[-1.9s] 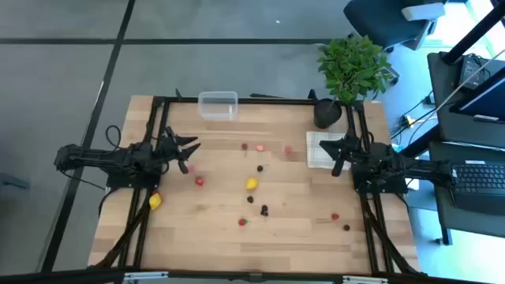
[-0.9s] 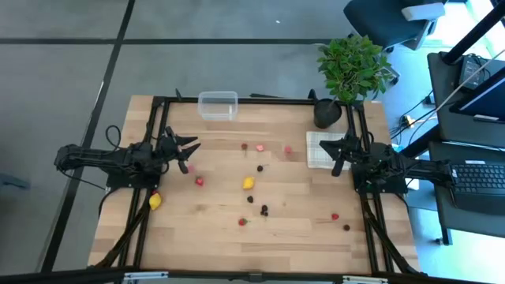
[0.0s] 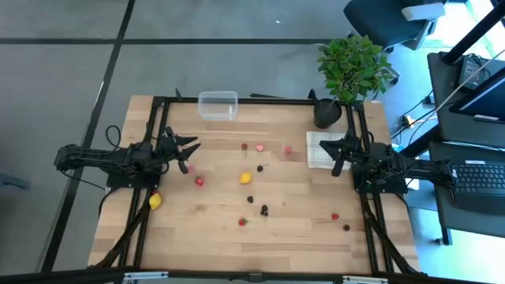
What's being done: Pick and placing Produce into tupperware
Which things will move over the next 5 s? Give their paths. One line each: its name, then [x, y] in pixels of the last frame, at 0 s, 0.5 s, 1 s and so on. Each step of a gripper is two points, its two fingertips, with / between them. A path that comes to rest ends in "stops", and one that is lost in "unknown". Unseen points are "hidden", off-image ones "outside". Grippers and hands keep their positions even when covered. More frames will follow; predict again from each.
yellow lemon: [245, 177] [249, 181] [253, 185] [251, 184] [248, 181] [245, 178] [246, 179] [249, 182] [253, 185] [251, 185] [248, 181]
robot's left gripper: [198, 138]/[201, 144] [198, 138]/[201, 144] [198, 138]/[201, 144] [198, 138]/[201, 144] [198, 138]/[201, 144] [198, 138]/[201, 144] [198, 138]/[201, 143] [199, 140]/[203, 150] [200, 145]/[202, 156] [200, 161]/[201, 171] [197, 164]/[198, 174]

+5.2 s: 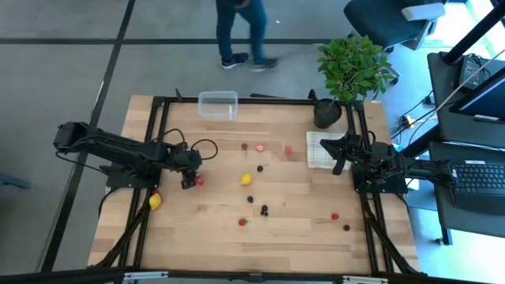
robot's left gripper: [194, 163]/[196, 173] [184, 165]/[188, 174] [186, 166]/[190, 173] [188, 164]/[191, 172] [190, 168]/[193, 173] [200, 165]/[201, 168] [219, 112]/[221, 114] [216, 100]/[218, 102] [221, 102]/[224, 103] [220, 106]/[224, 109] [218, 101]/[225, 107]

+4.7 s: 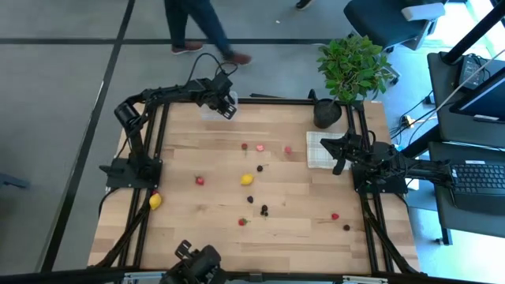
robot's left gripper: [220, 105]/[224, 108] [220, 92]/[228, 99] [213, 120]/[217, 132] [211, 168]/[208, 180] [203, 174]/[201, 186] [202, 173]/[201, 185] [200, 175]/[200, 186] [200, 178]/[200, 186] [206, 169]/[207, 176] [216, 109]/[220, 115] [213, 94]/[218, 98]

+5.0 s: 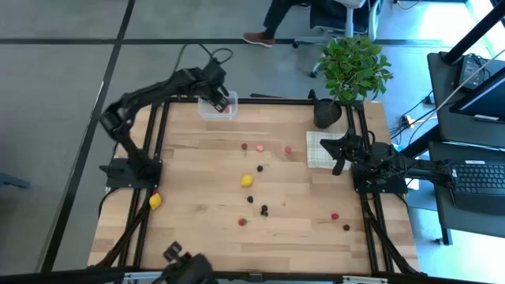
robot's left gripper: [213, 94]/[218, 98] [214, 105]/[219, 109] [214, 105]/[219, 111] [210, 98]/[220, 107] [196, 124]/[204, 135] [174, 163]/[187, 172] [161, 191]/[176, 196] [153, 200]/[168, 202] stops

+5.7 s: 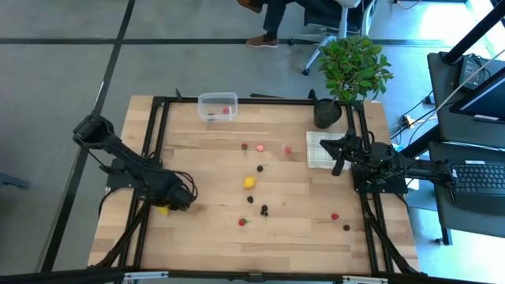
yellow lemon: [163, 207] [190, 168] [217, 128] [225, 105] hidden hidden [219, 108] hidden hidden hidden hidden
robot's left gripper: [160, 206]/[170, 209] [211, 191]/[218, 193] [234, 129]/[238, 134] [222, 102]/[230, 107] [219, 102]/[226, 107] [217, 106]/[225, 111] [217, 105]/[225, 111] [233, 109]/[238, 119] [244, 132]/[243, 144] [244, 136]/[242, 146] [245, 141]/[242, 151]

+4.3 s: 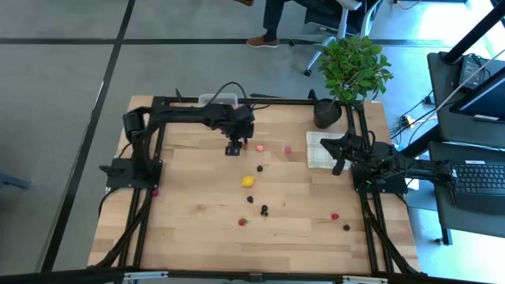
robot's left gripper: [243, 135]/[241, 146] [245, 139]/[243, 149] [245, 142]/[243, 151] [245, 142]/[243, 152] [245, 145]/[243, 154] [245, 146]/[243, 153] [241, 145]/[240, 148] [234, 111]/[234, 115] [220, 98]/[223, 100] [220, 110]/[223, 113] [219, 110]/[224, 114]

